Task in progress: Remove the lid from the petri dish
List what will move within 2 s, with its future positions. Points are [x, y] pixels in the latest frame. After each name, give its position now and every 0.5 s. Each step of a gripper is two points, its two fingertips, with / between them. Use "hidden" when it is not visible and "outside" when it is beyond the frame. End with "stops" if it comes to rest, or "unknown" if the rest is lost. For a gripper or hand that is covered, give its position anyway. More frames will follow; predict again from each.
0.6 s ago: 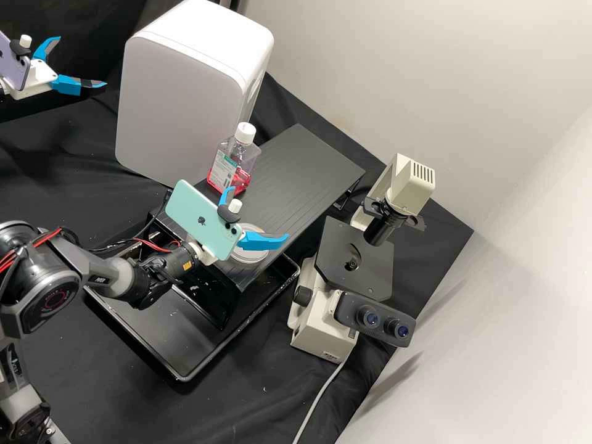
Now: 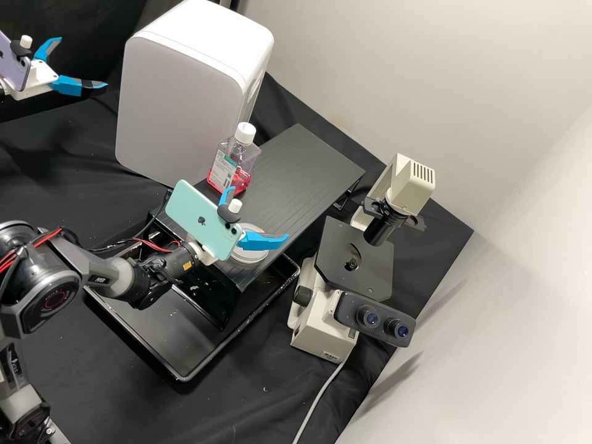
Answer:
robot's left gripper: [101, 87]/[58, 45] [114, 129]/[86, 82] [102, 156]/[90, 108] [92, 188]/[94, 136] [101, 207]/[106, 149]

